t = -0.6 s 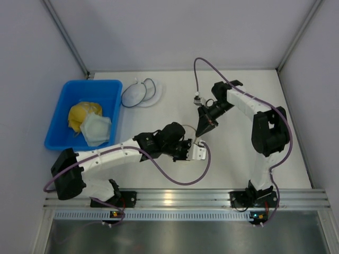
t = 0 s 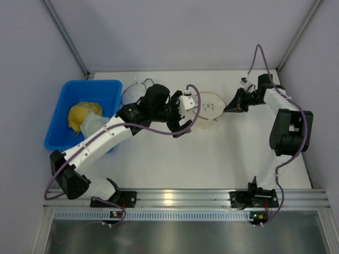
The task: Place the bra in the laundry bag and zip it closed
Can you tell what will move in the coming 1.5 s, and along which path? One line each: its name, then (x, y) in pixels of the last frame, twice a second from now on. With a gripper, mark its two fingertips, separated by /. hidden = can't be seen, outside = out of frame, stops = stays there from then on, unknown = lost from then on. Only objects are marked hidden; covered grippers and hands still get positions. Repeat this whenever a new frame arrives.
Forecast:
round white mesh laundry bag with tan trim: (207, 111) (237, 87) stops
robot's left gripper: (185, 112)/(191, 131) (156, 102)/(170, 111) (152, 105)/(166, 111) (143, 116)/(158, 123)
robot's right gripper: (224, 111)/(224, 111) (248, 94)/(248, 94) (240, 94)/(246, 104) (238, 112)/(252, 112)

